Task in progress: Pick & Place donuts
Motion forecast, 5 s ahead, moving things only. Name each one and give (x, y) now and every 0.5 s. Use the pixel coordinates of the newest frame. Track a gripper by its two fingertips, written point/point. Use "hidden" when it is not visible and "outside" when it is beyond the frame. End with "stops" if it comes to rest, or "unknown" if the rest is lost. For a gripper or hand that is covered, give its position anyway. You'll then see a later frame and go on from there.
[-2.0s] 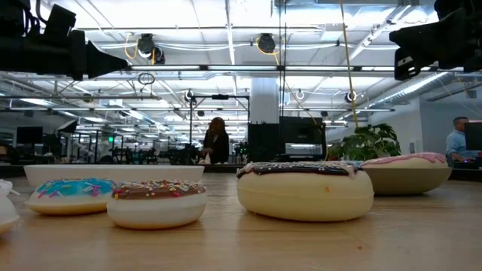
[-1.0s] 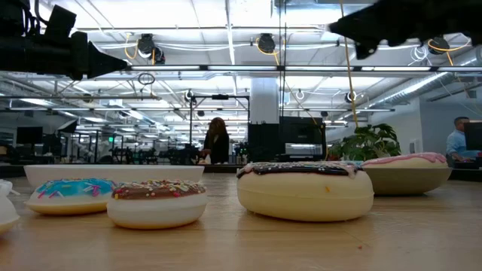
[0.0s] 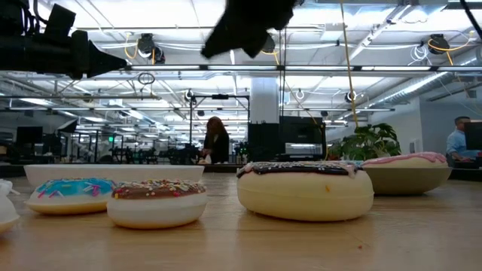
large dark chocolate-frosted donut: (305, 191) (305, 191) (305, 191) (305, 191) (306, 192) (308, 187) (312, 182) (319, 180) (317, 171) (334, 111) (351, 50)
robot's right gripper: (203, 58)/(203, 58) (255, 102)/(250, 105) (254, 86)/(240, 96) (256, 127)/(243, 133) (290, 200)/(272, 194) (305, 211)/(285, 203) (296, 207)/(274, 196) (315, 215)/(287, 205) (285, 208)/(275, 205) (272, 144)/(270, 145) outside

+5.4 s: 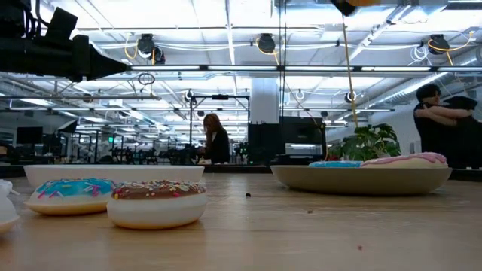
large dark chocolate-frosted donut: (364, 1) (393, 17) (390, 33) (366, 28) (350, 24) (342, 36) (322, 52) (314, 102) (320, 146) (321, 154) (322, 154)
robot's right gripper: outside (381, 32)/(380, 33) (378, 45)/(377, 46) (352, 34)/(351, 35) (333, 33)/(333, 35) (334, 42)/(333, 43) (312, 65)/(312, 66) (306, 121)/(305, 121) (314, 173)/(313, 174) (312, 175)/(311, 175) (312, 175)/(310, 175)

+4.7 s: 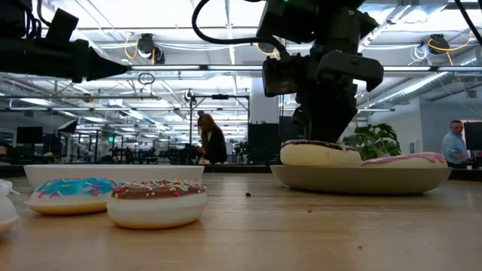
large dark chocolate-frosted donut: (321, 154) (322, 154) (322, 152) (314, 149) (308, 155) stops
robot's left gripper: (130, 70)/(131, 70) (130, 70)/(131, 70) (130, 70)/(131, 70) (130, 72)/(131, 72) (130, 73)/(131, 72) (130, 73)/(131, 73) (130, 73)/(131, 73) (129, 71)/(130, 71) (129, 69)/(130, 69) (130, 74)/(131, 73) (135, 21)/(133, 18)
robot's right gripper: (312, 175)/(311, 175) (312, 174)/(309, 175) (315, 174)/(310, 177) (309, 158)/(305, 162) (307, 157)/(301, 161) (307, 149)/(300, 152) (326, 58)/(321, 63) (351, 40)/(351, 40) (370, 57)/(370, 57) (378, 66)/(378, 66) (377, 55)/(377, 55)

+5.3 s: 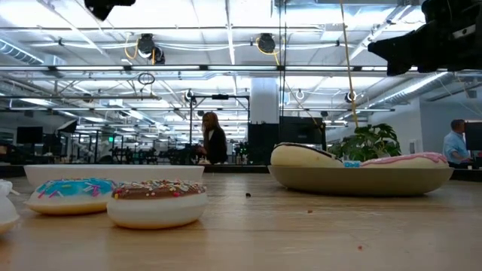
robot's left gripper: outside outside (99, 30)/(95, 23) (110, 57)/(98, 41) (194, 91)/(170, 39) (133, 98)/(85, 41) outside outside outside outside outside
robot's right gripper: (377, 47)/(377, 47) (377, 59)/(377, 59) (385, 26)/(385, 26) (385, 29)/(385, 29) (385, 30)/(385, 30) (385, 34)/(385, 34) stops

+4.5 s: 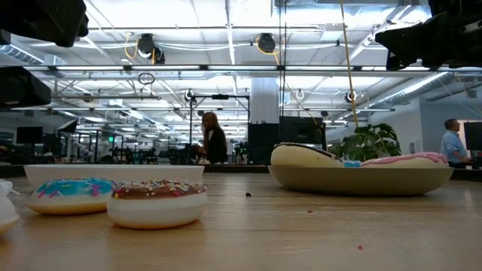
small red-frosted donut: hidden hidden hidden hidden hidden (63, 2) (70, 12) (95, 53) (125, 117) (140, 149) (148, 158)
robot's left gripper: outside outside outside outside (70, 83)/(69, 83) (76, 13)/(74, 11) (78, 16)/(76, 14) (102, 54)/(102, 54) (143, 124)/(143, 124) (152, 152)/(152, 152) (156, 166)/(155, 166)
robot's right gripper: (385, 36)/(385, 36) (385, 38)/(385, 38) (385, 37)/(385, 37) (385, 38)/(385, 38) (384, 39)/(384, 39) (383, 42)/(383, 42) (383, 42)/(383, 42) (383, 42)/(383, 42) (383, 42)/(383, 42) (382, 46)/(382, 46) (381, 46)/(381, 46)

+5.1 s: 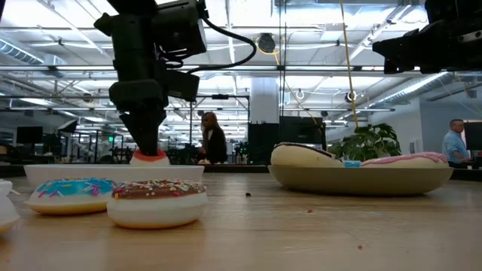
small red-frosted donut: (149, 160) (149, 160) (148, 172) stops
small brown-frosted donut with sprinkles: (157, 205) (157, 205) (157, 205) (157, 205) (157, 205) (157, 205) (157, 205) (156, 205) (155, 205) (151, 203) (147, 202)
robot's left gripper: (155, 166)/(155, 166) (156, 165)/(155, 166) (154, 165)/(152, 167) (163, 119)/(162, 117) (171, 44)/(161, 22) (144, 14)/(141, 10) (236, 93)/(230, 80) (208, 174)/(180, 164) (196, 198)/(164, 200) (193, 225)/(156, 232) (173, 224)/(171, 224)

